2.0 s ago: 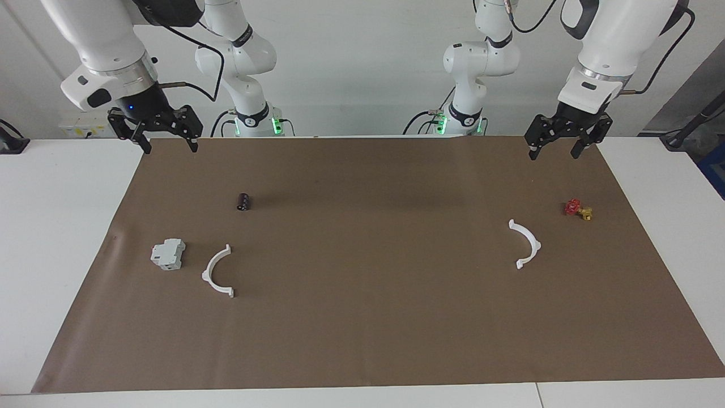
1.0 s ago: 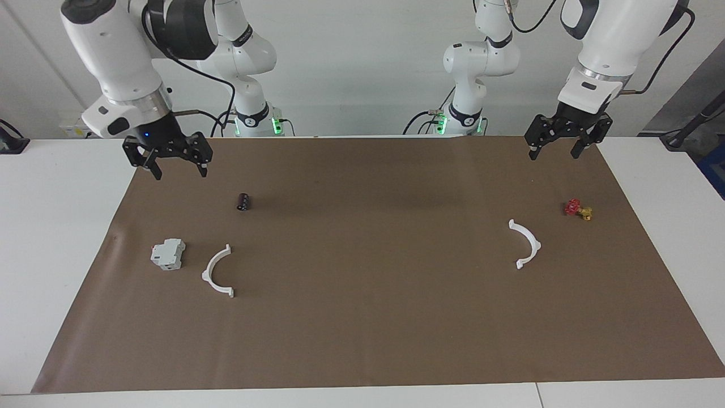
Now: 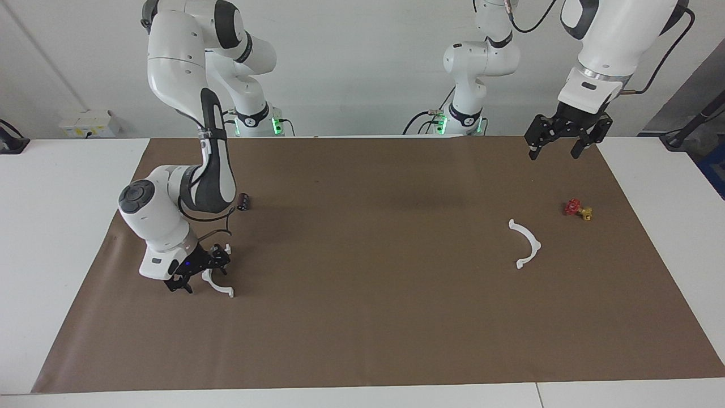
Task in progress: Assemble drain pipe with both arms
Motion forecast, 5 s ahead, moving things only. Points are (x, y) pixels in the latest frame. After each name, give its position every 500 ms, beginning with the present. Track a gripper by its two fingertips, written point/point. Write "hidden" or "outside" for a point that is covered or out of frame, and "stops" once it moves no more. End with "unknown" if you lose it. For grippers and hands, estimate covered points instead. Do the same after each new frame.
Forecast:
white half-ring pipe clamp: (217, 271) (219, 273) (239, 262) (334, 245) (361, 241) stops
robot's left gripper: (537, 155)/(576, 153) (537, 155)/(576, 153) (537, 155)/(576, 153) (537, 155)/(576, 153) (537, 156)/(577, 154) (538, 157)/(577, 154) (537, 157)/(576, 155) (537, 158)/(576, 156) (536, 163)/(575, 161) (538, 185)/(574, 182) (531, 216)/(563, 211)
robot's right gripper: (191, 290)/(222, 274) (208, 286)/(213, 283) (250, 268)/(252, 267) (329, 251)/(332, 250) (355, 249)/(358, 248) (356, 252)/(358, 251) (357, 254)/(359, 253) (357, 254)/(359, 253) (346, 257)/(366, 248) (278, 241)/(316, 235) (207, 204)/(248, 205)

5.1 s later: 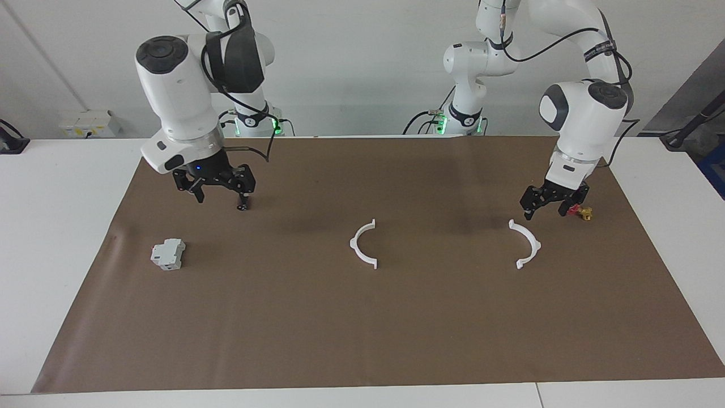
white half-ring pipe clamp: (524, 244) (524, 244) (524, 244) (524, 244) (524, 244) (524, 244) (524, 244) (519, 243) (495, 243) (453, 240) (423, 239)
robot's left gripper: (532, 217)/(563, 213) (529, 230)/(553, 219) (520, 235)/(542, 223) (517, 235)/(538, 222) (515, 236)/(535, 223) (516, 236)/(534, 225) (519, 237)/(529, 231) (523, 235)/(524, 234) (506, 235)/(507, 234) (446, 228)/(448, 226) (410, 226)/(411, 224)
robot's right gripper: (201, 199)/(241, 200) (168, 171)/(209, 170) (153, 163)/(194, 164) (144, 151)/(185, 152) (149, 142)/(191, 143) stops

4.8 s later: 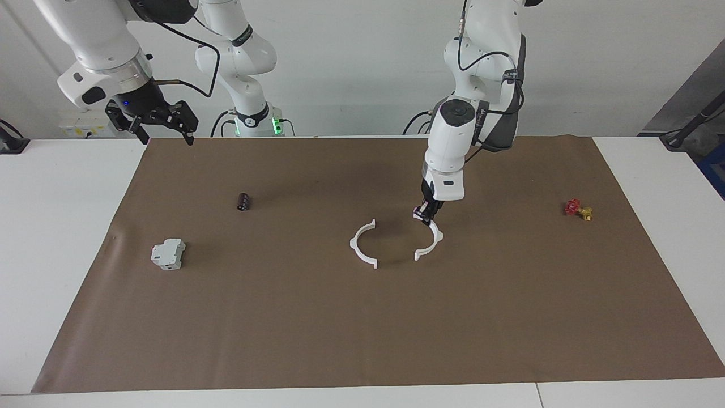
white half-ring pipe clamp: (428, 236) (415, 242) (405, 246) (399, 244) (393, 245) stops
robot's left gripper: (426, 224)/(428, 222) (403, 233)/(404, 231) (403, 238)/(404, 236) (399, 231)/(400, 230) (391, 235)/(393, 233) stops

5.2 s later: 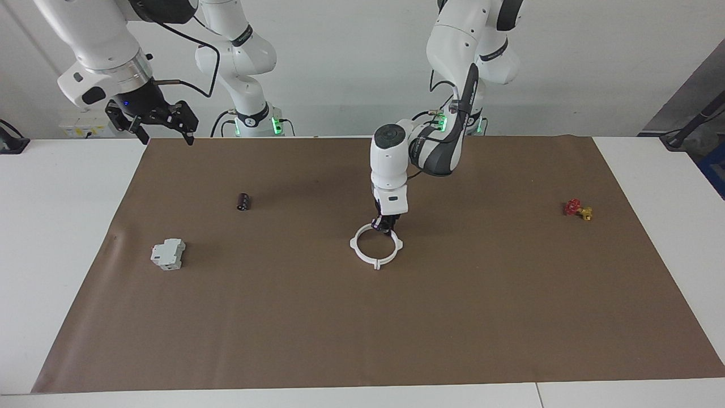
robot's left gripper: (388, 234)/(389, 233) (388, 235)/(390, 233) (382, 241)/(397, 224) (383, 241)/(400, 222) (404, 235)/(425, 215) (481, 206)/(510, 191) (556, 178)/(591, 171) (550, 184)/(587, 181) (544, 185)/(581, 184) stops

